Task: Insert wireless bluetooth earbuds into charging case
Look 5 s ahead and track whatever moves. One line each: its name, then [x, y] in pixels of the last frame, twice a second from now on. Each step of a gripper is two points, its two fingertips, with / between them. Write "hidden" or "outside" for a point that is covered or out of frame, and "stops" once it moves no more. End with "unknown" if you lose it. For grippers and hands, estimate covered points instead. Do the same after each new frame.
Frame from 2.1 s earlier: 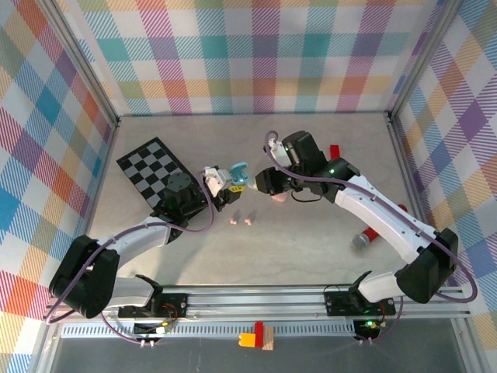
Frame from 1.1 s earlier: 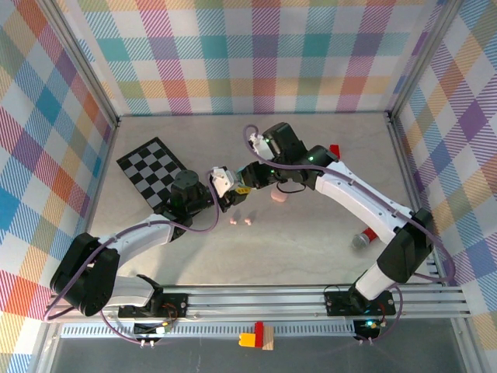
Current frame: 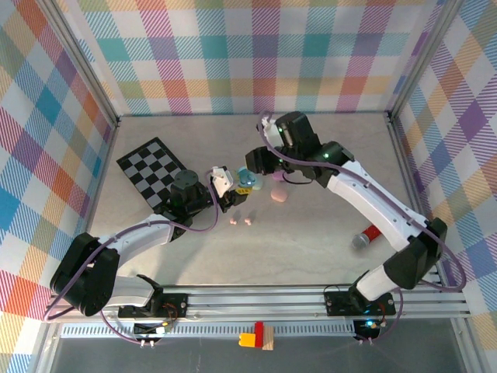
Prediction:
blue earbud charging case: [246, 177] [245, 178] [245, 169] [242, 165] [265, 180] [292, 200] [304, 217] [308, 219] stops
robot's left gripper: [248, 178]/[252, 188] [247, 176]/[252, 186] [246, 169]/[251, 178] [246, 165]/[251, 174] [243, 161]/[256, 184] [244, 175]/[257, 202] [244, 176]/[257, 201] [214, 164]/[237, 174] [204, 170]/[228, 177] stops
robot's right gripper: [249, 157]/[256, 155] [245, 165]/[251, 163] [252, 164]/[266, 165] [244, 163]/[247, 166] [251, 167]/[253, 168] [296, 202]/[299, 204] [307, 209]/[321, 217] [280, 194]/[303, 189] [270, 198]/[292, 187] [268, 202]/[281, 194] [270, 200]/[278, 195]

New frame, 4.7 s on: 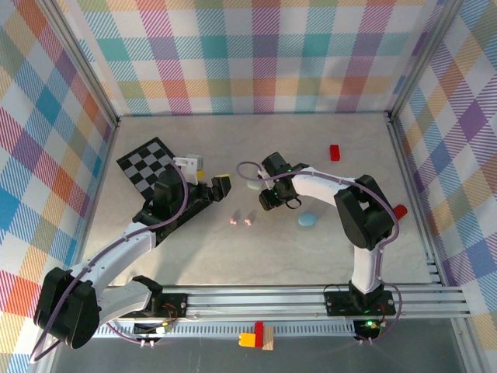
pink earbud charging case: hidden hidden hidden hidden hidden [263, 198] [259, 204] [259, 205] [259, 205] [259, 205] [259, 221]
robot's left gripper: [204, 171]/[228, 177] [207, 172]/[230, 178] [209, 173]/[231, 180] [212, 171]/[234, 184] [235, 178]/[247, 204] [252, 190]/[257, 219] [256, 196]/[258, 222] [257, 199]/[258, 221] [258, 201]/[258, 219] stops
robot's right gripper: [269, 201]/[279, 195] [269, 200]/[279, 194] [272, 200]/[279, 195] [274, 195]/[281, 189] [277, 200]/[283, 193] [267, 206]/[271, 197] [263, 212]/[266, 204] stops

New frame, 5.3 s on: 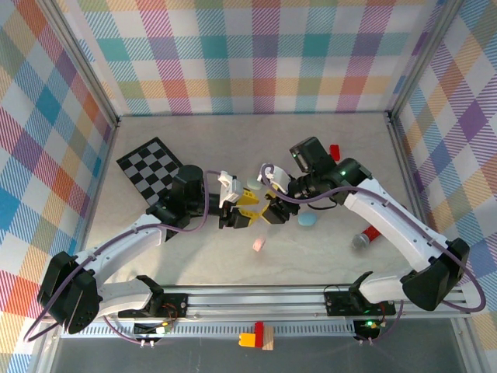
pink earbud charging case: [259, 244] [251, 251] [244, 258] [240, 262] [240, 257] [243, 232] [249, 228] [254, 224] [258, 205] [259, 188] [260, 180]
robot's left gripper: [259, 203]/[259, 217] [243, 184]/[255, 208] [204, 173]/[228, 180] [178, 172]/[202, 171] [174, 175]/[198, 173] [185, 180]/[207, 182] [242, 201]/[246, 219] [251, 220]/[252, 226] [252, 211]/[254, 214] [259, 187]/[260, 188] [259, 184]/[260, 185]
robot's right gripper: [263, 212]/[267, 195] [267, 212]/[278, 196] [253, 243]/[262, 222] [246, 267]/[245, 243] [246, 263]/[244, 250] [249, 237]/[249, 233] [258, 222]/[258, 218] [257, 223]/[257, 219] [267, 211]/[270, 195] [265, 177]/[271, 171] [266, 174]/[268, 172]

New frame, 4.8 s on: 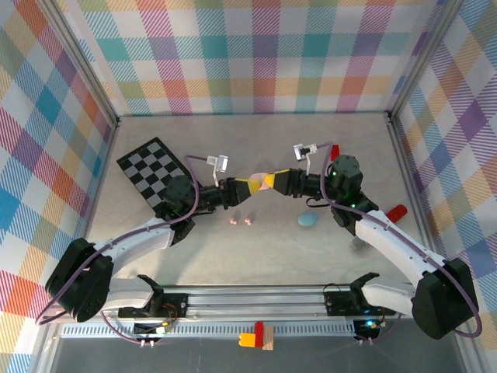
pink earbud charging case: [259, 181] [261, 180] [268, 176] [271, 178] [275, 204] [287, 258] [290, 264] [290, 266] hidden hidden hidden
robot's left gripper: [259, 184]/[260, 186] [261, 184]/[261, 185] [257, 171]/[262, 187] [256, 171]/[265, 199] [266, 173]/[272, 195] [267, 172]/[275, 192] [248, 176]/[262, 196] [231, 167]/[248, 183] [231, 169]/[248, 185] stops
robot's right gripper: [266, 175]/[268, 173] [267, 173]/[268, 172] [276, 169]/[277, 169] [280, 171]/[280, 172] [278, 173]/[278, 173] [280, 174]/[282, 179] [289, 194]/[303, 200] [279, 260]/[303, 253] [277, 265]/[294, 260] [283, 268]/[295, 265] [280, 257]/[289, 252]

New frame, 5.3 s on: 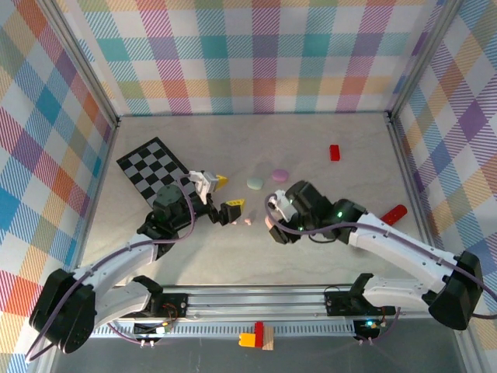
pink earbud charging case: [272, 221] [262, 214] [256, 224] [257, 224] [258, 223] [259, 223] [259, 222] [258, 218] [257, 209] [255, 206] [253, 203]
robot's left gripper: [229, 180]/[245, 201] [246, 211]/[251, 235] [256, 219]/[255, 237] [258, 222]/[257, 236] [260, 225]/[258, 235] [261, 224]/[259, 234] [258, 223]/[258, 232] [257, 214]/[256, 224] [256, 209]/[256, 219] [256, 207]/[256, 217] [254, 204]/[254, 214]
robot's right gripper: [273, 229]/[280, 222] [265, 222]/[267, 213] [261, 232]/[262, 224] [262, 233]/[262, 224] [263, 234]/[263, 225] [263, 233]/[264, 216] [268, 213]/[275, 196] [272, 202]/[281, 184] [260, 213]/[268, 193] [267, 198]/[279, 182] [266, 197]/[277, 181]

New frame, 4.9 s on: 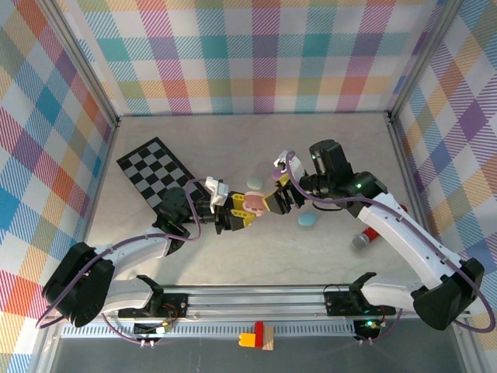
pink earbud charging case: [254, 203] [252, 201] [251, 198] [250, 196] [250, 195] [251, 194] [248, 196] stops
robot's left gripper: [255, 205]/[254, 215] [253, 199]/[253, 209] [252, 197]/[252, 206] [252, 198]/[252, 208] [252, 199]/[251, 209] [251, 195]/[250, 213] [251, 193]/[251, 218] [251, 198]/[251, 214] stops
robot's right gripper: [266, 196]/[278, 181] [265, 201]/[276, 180] [256, 201]/[266, 181] [261, 187]/[273, 170] [254, 187]/[258, 180] [255, 183]/[255, 182] [252, 184]/[252, 183] [251, 184]/[251, 183] [250, 184]/[250, 184] [250, 184]/[250, 183] [252, 186]/[258, 169]

